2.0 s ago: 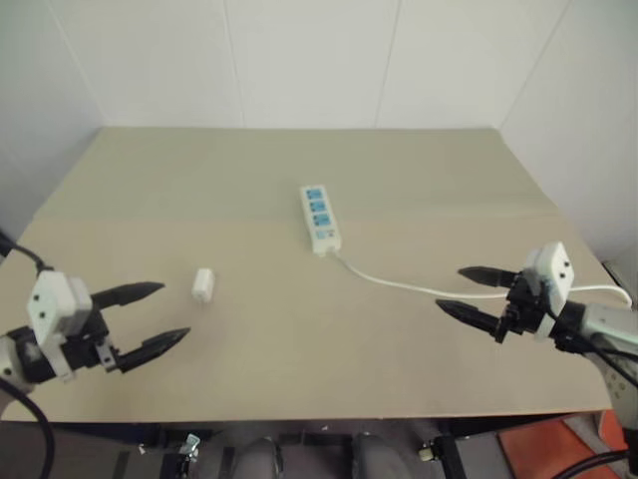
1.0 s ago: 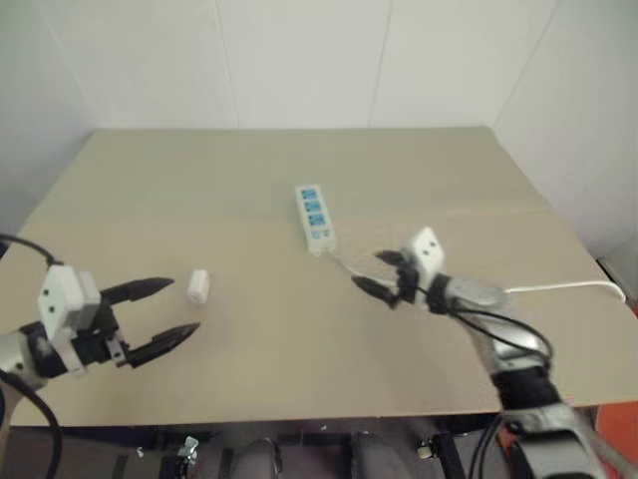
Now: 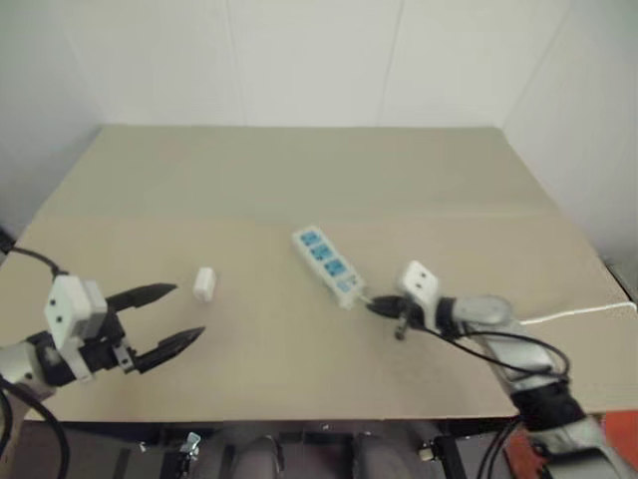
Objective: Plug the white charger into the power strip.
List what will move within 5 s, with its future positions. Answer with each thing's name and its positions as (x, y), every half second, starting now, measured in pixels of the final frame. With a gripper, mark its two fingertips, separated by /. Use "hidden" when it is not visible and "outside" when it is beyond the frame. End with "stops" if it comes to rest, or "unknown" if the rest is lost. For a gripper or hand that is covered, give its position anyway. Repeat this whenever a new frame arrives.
white power strip with blue sockets: (328, 266) (344, 281) (344, 281) (340, 281) (330, 288) (320, 303) (308, 337) stops
white charger: (203, 285) (203, 285) (203, 285) (201, 286) (195, 288) stops
left gripper: (178, 286)/(206, 327) (187, 281)/(213, 322) (187, 284)/(212, 326) (186, 284)/(211, 326) (184, 277)/(208, 320) (179, 264)/(202, 308) (162, 205)/(195, 232) (173, 213)/(218, 231) (165, 259)/(214, 267) (165, 277)/(211, 283) (180, 282)/(206, 284)
right gripper: (368, 300)/(365, 305) (400, 295)/(384, 326) (376, 281)/(346, 301) (366, 282)/(336, 300) (361, 285)/(337, 311) (357, 289)/(342, 328) (340, 314)/(334, 356) (337, 314)/(330, 357) (337, 316)/(328, 359) stops

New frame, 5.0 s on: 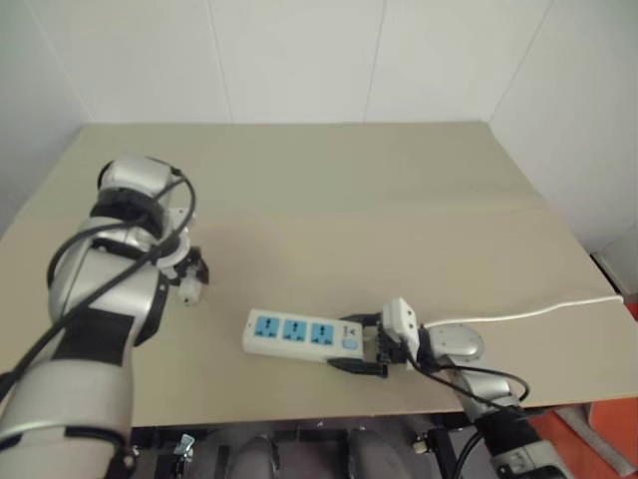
white charger: (190, 286) (202, 266) (247, 247) (291, 253) (298, 266) (303, 276) (303, 299) (320, 316) (320, 324) (318, 331) (320, 334)
left gripper: (180, 282)/(206, 284) (195, 267)/(213, 262) (247, 238)/(259, 244) (297, 241)/(304, 261) (304, 252)/(311, 274) (310, 263)/(315, 285) (311, 287)/(315, 308) (326, 305)/(330, 325) (327, 313)/(329, 332) (325, 321)/(327, 341) (325, 324)/(328, 345)

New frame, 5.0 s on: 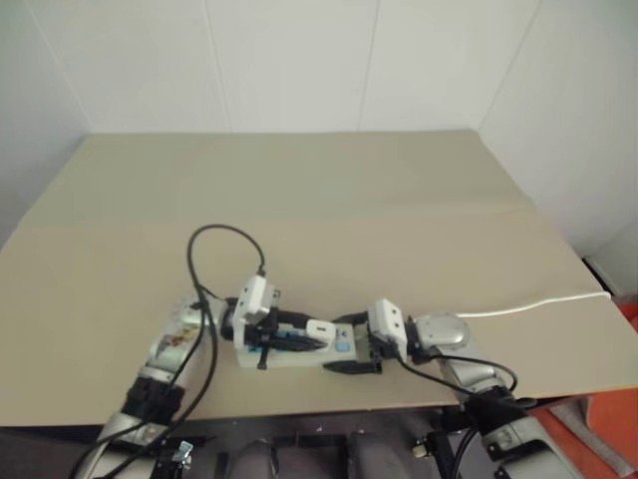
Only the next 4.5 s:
white charger: (320, 334) (321, 336) (314, 340) (310, 343) (307, 345) (304, 345) (309, 345) (316, 344) stops
left gripper: (325, 324)/(328, 345) (327, 327)/(329, 346) (320, 332)/(322, 352) (316, 333)/(319, 354) (313, 334)/(316, 355) (310, 334)/(314, 355) (294, 322)/(296, 362) (253, 292)/(252, 338) (219, 299)/(222, 345) (205, 303)/(208, 350)
right gripper: (328, 322)/(322, 365) (328, 322)/(322, 365) (323, 325)/(317, 369) (321, 326)/(316, 370) (319, 326)/(314, 370) (318, 326)/(313, 370) (322, 326)/(317, 370) (328, 325)/(325, 373) (406, 313)/(399, 355) (448, 300)/(435, 342)

